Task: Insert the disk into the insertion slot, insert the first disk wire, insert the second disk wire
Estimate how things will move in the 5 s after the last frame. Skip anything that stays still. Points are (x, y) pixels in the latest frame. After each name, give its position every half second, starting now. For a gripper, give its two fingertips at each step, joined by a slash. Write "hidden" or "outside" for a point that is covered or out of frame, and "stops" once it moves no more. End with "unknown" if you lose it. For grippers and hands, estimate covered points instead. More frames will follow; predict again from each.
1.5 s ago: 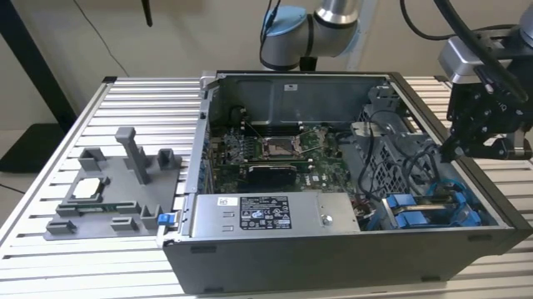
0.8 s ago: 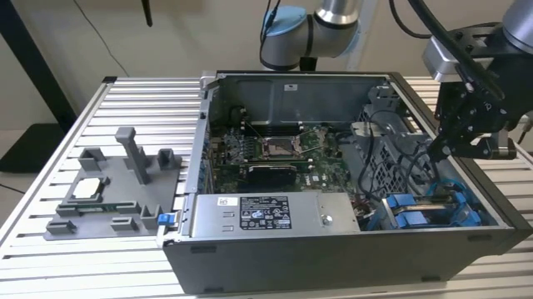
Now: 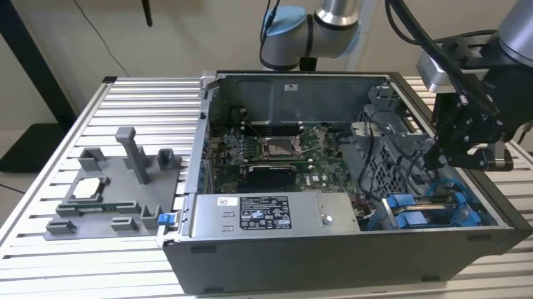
gripper: (433, 162)/(433, 162) (432, 171)/(432, 171) (424, 177)/(424, 177) (422, 184)/(422, 184) (421, 187)/(421, 187) (421, 184)/(421, 184) (416, 148)/(434, 204) (416, 141)/(433, 197) (417, 136)/(433, 192) (423, 127)/(440, 184) (429, 129)/(450, 186)

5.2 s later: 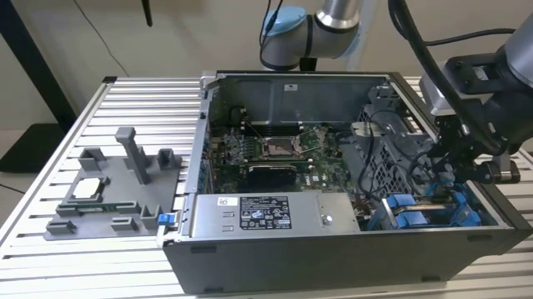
gripper: (433, 132)/(455, 188) (447, 133)/(471, 189) (450, 133)/(473, 189) (448, 135)/(470, 191) (449, 136)/(470, 192) (457, 136)/(478, 193) (461, 140)/(483, 197) (462, 145)/(484, 203) (461, 147)/(481, 204) stops

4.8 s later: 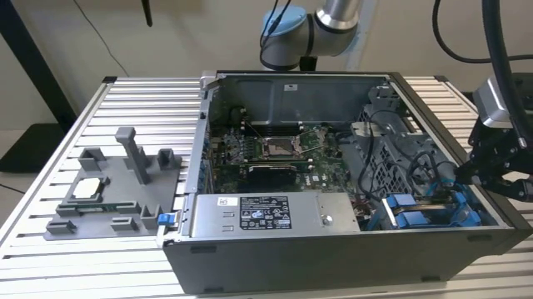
gripper: (461, 146)/(479, 203) (463, 177)/(463, 177) (463, 177)/(463, 177) (466, 147)/(483, 204) (467, 149)/(485, 207) (467, 164)/(479, 200) (466, 187)/(466, 187) (464, 189)/(464, 189) (465, 187)/(465, 187) (468, 178)/(468, 178) (467, 172)/(467, 172)

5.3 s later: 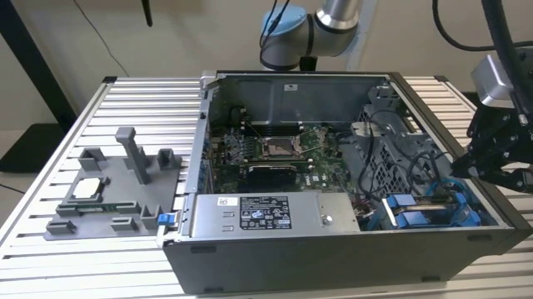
gripper: (461, 171)/(461, 171) (446, 170)/(446, 170) (430, 168)/(430, 168) (426, 175)/(426, 175) (427, 182)/(427, 182) (423, 185)/(423, 185) (428, 186)/(428, 186) (437, 186)/(437, 186) (438, 189)/(438, 189) (435, 190)/(435, 190) (433, 191)/(433, 191)

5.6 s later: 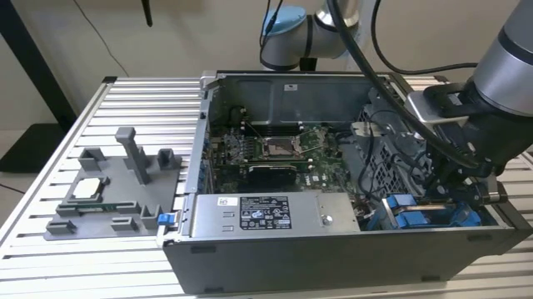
gripper: (432, 190)/(432, 190) (433, 191)/(433, 191) (432, 192)/(432, 192) (432, 192)/(432, 192) (431, 194)/(431, 194) (427, 182)/(437, 202) (429, 153)/(457, 207) (435, 143)/(465, 198) (438, 137)/(469, 193) stops

